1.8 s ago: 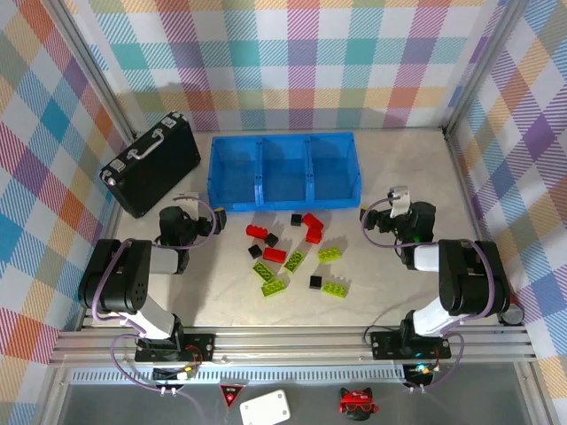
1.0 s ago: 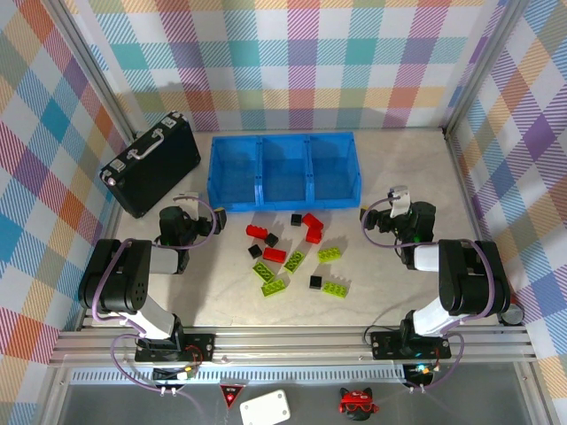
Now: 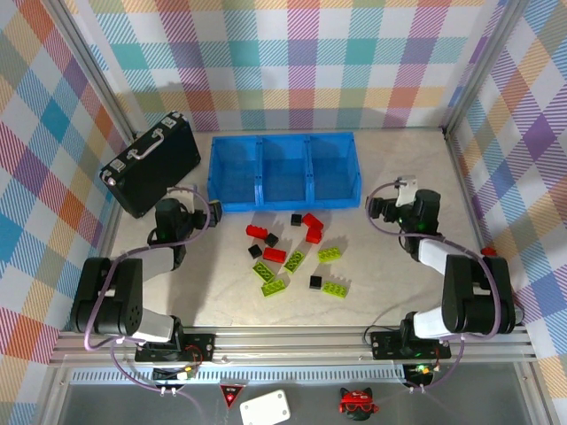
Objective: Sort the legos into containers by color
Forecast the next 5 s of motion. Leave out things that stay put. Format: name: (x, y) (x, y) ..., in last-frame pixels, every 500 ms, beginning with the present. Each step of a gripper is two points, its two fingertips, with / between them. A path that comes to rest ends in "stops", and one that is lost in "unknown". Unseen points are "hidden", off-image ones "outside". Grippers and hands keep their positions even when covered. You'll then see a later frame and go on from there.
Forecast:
lime green lego brick: (330, 254) (330, 254) (330, 254) (330, 254) (330, 254) (330, 254) (330, 254) (330, 251) (330, 249) (330, 225) (330, 186)
robot's left gripper: (186, 201)/(215, 202) (176, 190)/(206, 183) (186, 207)/(215, 201) (182, 216)/(212, 212) stops
robot's right gripper: (371, 197)/(399, 194) (369, 199)/(390, 203) (344, 225)/(359, 228) (325, 232)/(343, 232) (320, 248)/(345, 243) (317, 256)/(341, 249) (316, 257)/(339, 250) (319, 257)/(337, 252) (321, 255)/(338, 250) (323, 223)/(341, 219) (322, 186)/(340, 184)

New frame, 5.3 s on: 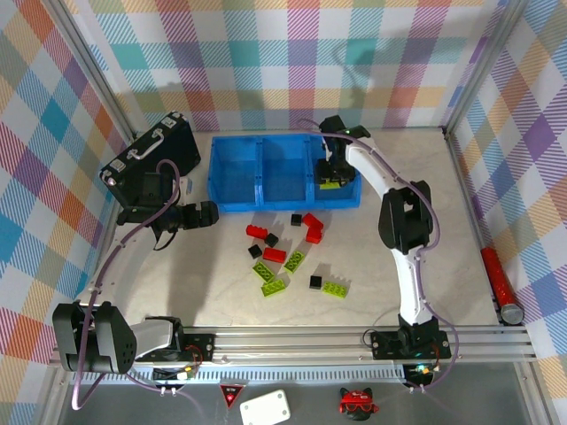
robot's left gripper: (183, 218)/(213, 214) (183, 218)/(213, 214) (183, 218)/(213, 213) (182, 215)/(212, 210) (221, 222)/(250, 223) (243, 220)/(267, 224) (246, 225)/(268, 231) (247, 226)/(268, 232) (247, 225)/(267, 231) (247, 227)/(266, 233) (250, 222)/(267, 226)
robot's right gripper: (323, 182)/(340, 181) (324, 194)/(342, 193) (323, 190)/(344, 189) (330, 181)/(353, 181) (339, 208)/(362, 209) (340, 211)/(363, 212) (342, 213)/(366, 214) (343, 214)/(366, 215) (344, 213)/(367, 214) stops

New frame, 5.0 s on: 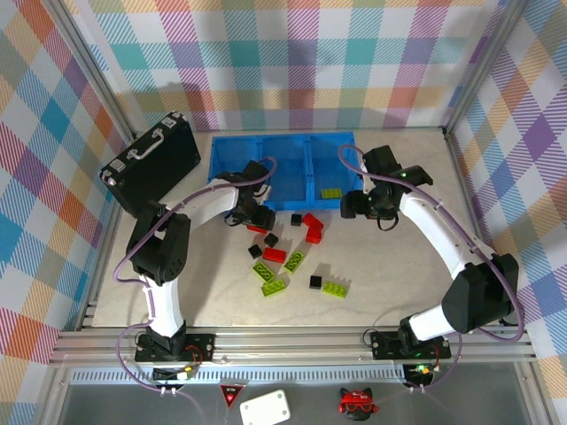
red lego brick: (258, 227) (268, 214) (278, 201) (288, 189) stops
robot's left gripper: (250, 222)/(267, 227) (265, 194)/(282, 197) (277, 182)/(294, 185) (278, 186)/(298, 189) (275, 186)/(296, 189) (259, 194)/(282, 197) (241, 215)/(265, 215) (237, 235)/(258, 233) (243, 247)/(262, 242) (249, 252)/(261, 249) (249, 253)/(258, 251)
robot's right gripper: (347, 213)/(371, 213) (350, 218)/(374, 218) (352, 224)/(376, 224) (352, 227)/(376, 227) (351, 227)/(376, 228) (352, 227)/(376, 227) (352, 229)/(376, 229) stops

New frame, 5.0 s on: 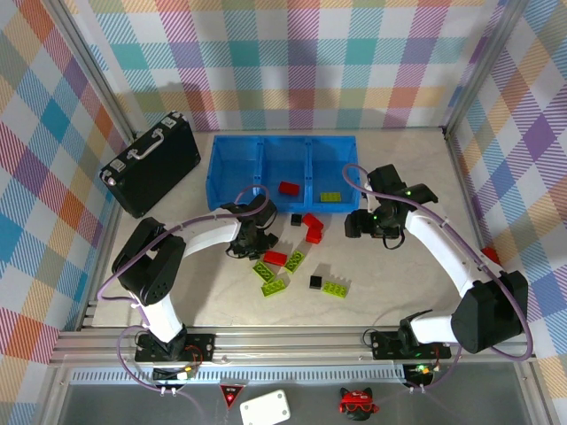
small black lego brick: (253, 254) (245, 244) (234, 216) (235, 196) (237, 198) (238, 197) (238, 193) stops
robot's left gripper: (249, 253)/(258, 251) (239, 241)/(248, 240) (226, 209)/(235, 207) (231, 194)/(240, 193) (233, 198)/(241, 197) (236, 200)/(244, 199) (233, 186)/(243, 185) (228, 183)/(242, 182) (219, 179)/(234, 177) (209, 203)/(224, 202) (210, 203)/(225, 202)
robot's right gripper: (351, 232)/(375, 233) (352, 234)/(375, 235) (352, 235)/(376, 235) (353, 234)/(377, 235) (354, 236)/(378, 236) (354, 234)/(378, 235) (353, 234)/(377, 235) (354, 235)/(378, 235) (344, 239)/(367, 239) (332, 259)/(351, 258) (320, 270)/(340, 269)

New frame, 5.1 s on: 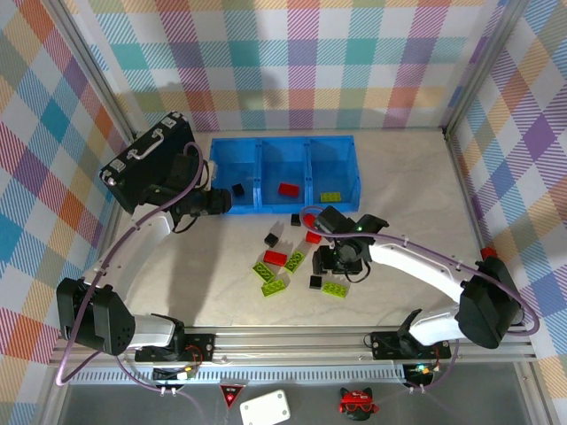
lime green lego brick: (335, 289) (335, 289) (335, 289) (335, 289) (335, 289) (334, 289) (332, 289) (332, 289) (332, 290) (332, 288) (332, 256)
robot's right gripper: (320, 270)/(339, 270) (320, 275)/(340, 276) (309, 278)/(327, 279) (308, 282)/(324, 283) (327, 288)/(346, 291) (326, 288)/(347, 294) (321, 285)/(345, 293) (323, 287)/(348, 294) (323, 288)/(347, 295) (324, 289)/(345, 294) (324, 259)/(344, 264)

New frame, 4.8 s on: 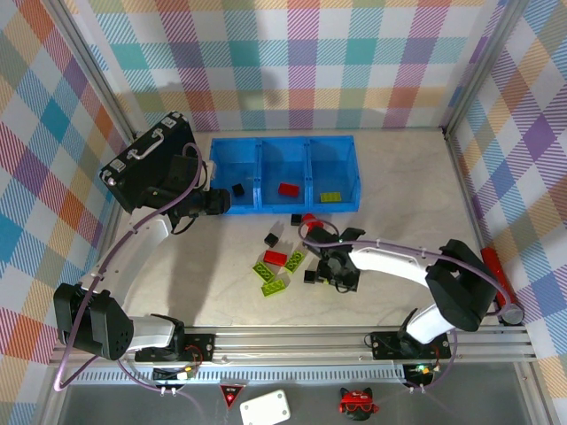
lime green lego brick: (333, 281) (330, 219) (332, 184) (330, 185) (329, 188) (329, 188) (329, 186) stops
robot's left gripper: (208, 200)/(224, 200) (208, 201)/(224, 201) (207, 201)/(223, 201) (207, 202)/(223, 202) (209, 204)/(226, 204) (232, 214)/(249, 215) (226, 226)/(243, 225) (229, 238)/(246, 237) (237, 248)/(254, 248) (261, 253)/(279, 256) (263, 253)/(287, 257)
robot's right gripper: (325, 279)/(346, 284) (323, 218)/(343, 224) (323, 183)/(340, 190) (321, 183)/(338, 189) (321, 175)/(342, 182) (336, 190)/(354, 195) (335, 218)/(345, 221) (334, 201)/(342, 203) (344, 197)/(354, 198) (354, 208)/(364, 210) (357, 209)/(368, 212)

